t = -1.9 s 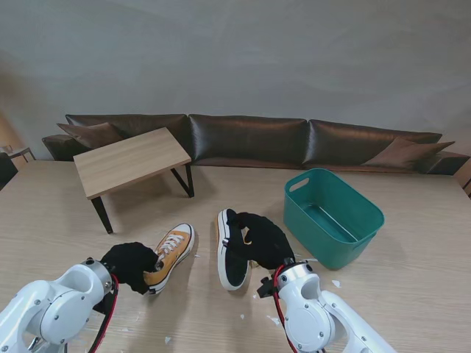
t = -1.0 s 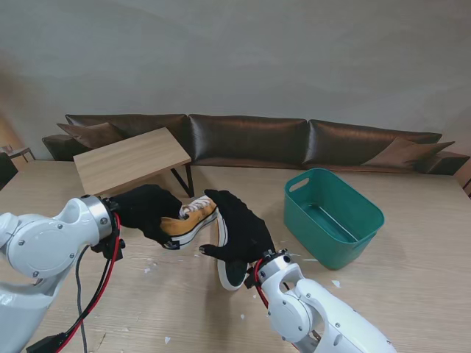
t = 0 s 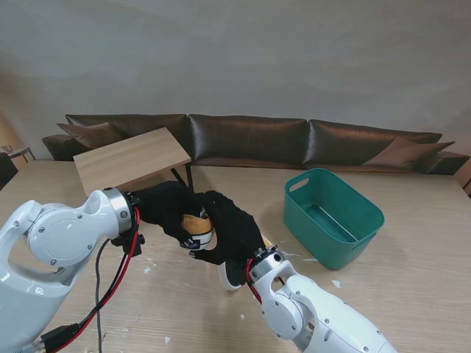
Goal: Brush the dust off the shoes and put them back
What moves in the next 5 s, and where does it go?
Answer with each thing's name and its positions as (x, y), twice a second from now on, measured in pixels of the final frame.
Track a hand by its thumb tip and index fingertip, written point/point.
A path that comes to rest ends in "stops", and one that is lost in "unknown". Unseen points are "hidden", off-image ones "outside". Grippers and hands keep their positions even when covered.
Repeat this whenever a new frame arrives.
yellow sneaker with black sole: (200, 225) (203, 223) (204, 220) (204, 210) (210, 199) (216, 191) (220, 190) (224, 192) (222, 198) (200, 201) (175, 223)
left hand: (196, 243)/(205, 215) (198, 230)/(202, 203) (192, 215)/(196, 185) (181, 207)/(187, 172) (177, 228)/(182, 186) (202, 225)/(202, 188) (217, 224)/(212, 188) (230, 223)/(216, 191) (230, 221)/(213, 190) (210, 216)/(193, 192) (186, 230)/(169, 211)
right hand: (190, 254)/(196, 196) (185, 242)/(195, 197) (180, 230)/(194, 194) (180, 216)/(201, 181) (191, 201)/(216, 166) (197, 191)/(230, 160) (208, 183)/(241, 156) (212, 176)/(247, 154) (219, 169)/(246, 149) (223, 168)/(241, 144) (224, 177)/(238, 151)

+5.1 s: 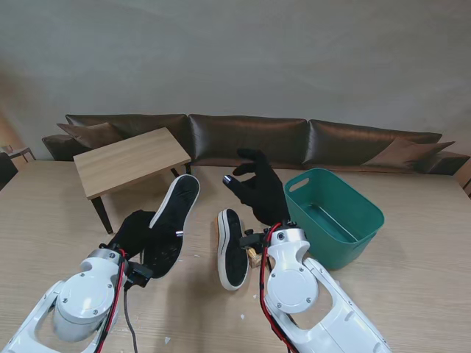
yellow sneaker with black sole: (170, 227) (171, 245) (172, 249) (171, 259) (170, 261) stops
left hand: (182, 234)/(165, 215) (184, 249)/(167, 232) (185, 253)/(169, 237) (183, 260)/(166, 245) (181, 258)/(164, 247) (179, 256)/(162, 249) (176, 254)/(160, 250) (174, 251)/(158, 249) (170, 246)/(156, 243) (166, 236)/(153, 229) (179, 226)/(179, 207)
right hand: (224, 179)/(238, 152) (226, 192)/(235, 168) (230, 195)/(238, 172) (231, 196)/(239, 174) (232, 196)/(240, 175) (233, 196)/(240, 175) (234, 196)/(241, 176) (234, 196)/(240, 177) (234, 197)/(239, 179) (233, 199)/(237, 183) (239, 233)/(249, 217)

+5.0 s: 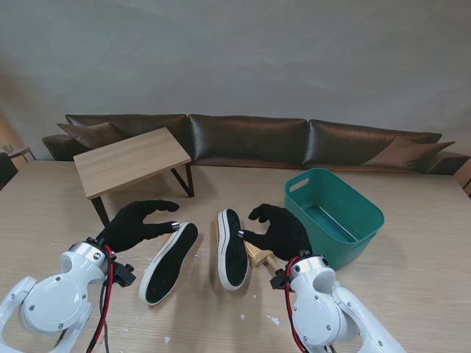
right hand: (239, 233)/(249, 217) (253, 259)/(264, 238) (264, 278)/(274, 254) (267, 277)/(277, 254) (272, 277)/(277, 257) (272, 278)/(276, 256) (272, 280)/(276, 254) (270, 275)/(275, 255) (269, 269)/(275, 255) (266, 267)/(274, 255) (268, 272)/(275, 259)

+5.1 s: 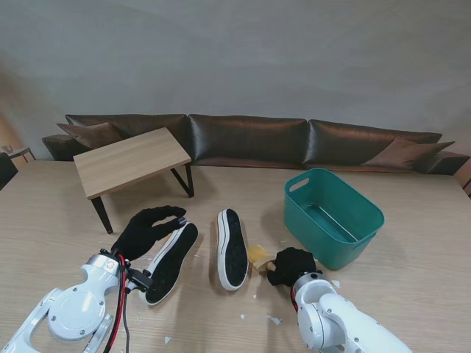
wooden brush: (265, 263) (266, 265) (266, 265) (267, 264) (267, 256) (260, 241) (249, 225) (245, 230) (246, 239) (250, 251) (252, 259)
right hand: (269, 273)/(275, 260) (269, 278)/(274, 263) (268, 275)/(275, 262) (269, 271)/(277, 261) (269, 264)/(279, 256) (262, 250)/(273, 243) (250, 236)/(262, 229) (247, 240)/(258, 233) (248, 249)/(260, 241) (255, 262)/(266, 253) (259, 270)/(269, 261)

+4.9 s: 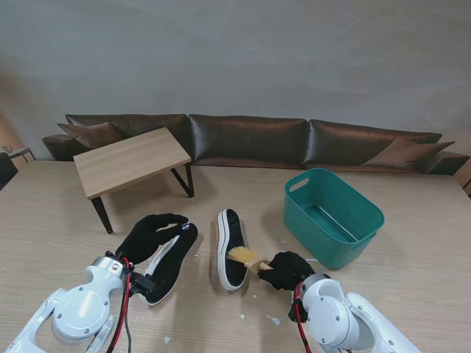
wooden brush: (252, 262) (249, 245) (246, 232) (245, 228) (244, 233) (243, 253) (247, 265) (246, 259) (229, 238) (213, 233) (206, 230)
right hand: (260, 274)/(270, 264) (253, 255)/(263, 247) (248, 241)/(259, 234) (247, 238)/(258, 230) (246, 243)/(257, 236) (248, 264)/(259, 256) (254, 278)/(264, 268) (255, 272)/(265, 263) (238, 252)/(248, 242) (220, 245)/(229, 233) (213, 241)/(219, 228)

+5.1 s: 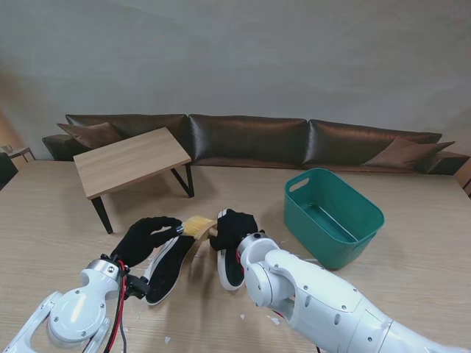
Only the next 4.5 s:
wooden brush: (205, 229) (197, 237) (191, 250) (185, 263) (186, 263) (192, 255) (195, 248) (196, 244) (189, 262) (184, 278)
right hand: (211, 240)/(217, 227) (205, 246)/(209, 234) (200, 259)/(205, 246) (196, 273)/(202, 260) (198, 274)/(204, 261) (204, 266)/(211, 254) (205, 258)/(211, 245) (203, 253)/(210, 240) (199, 271)/(205, 258) (196, 288)/(202, 274)

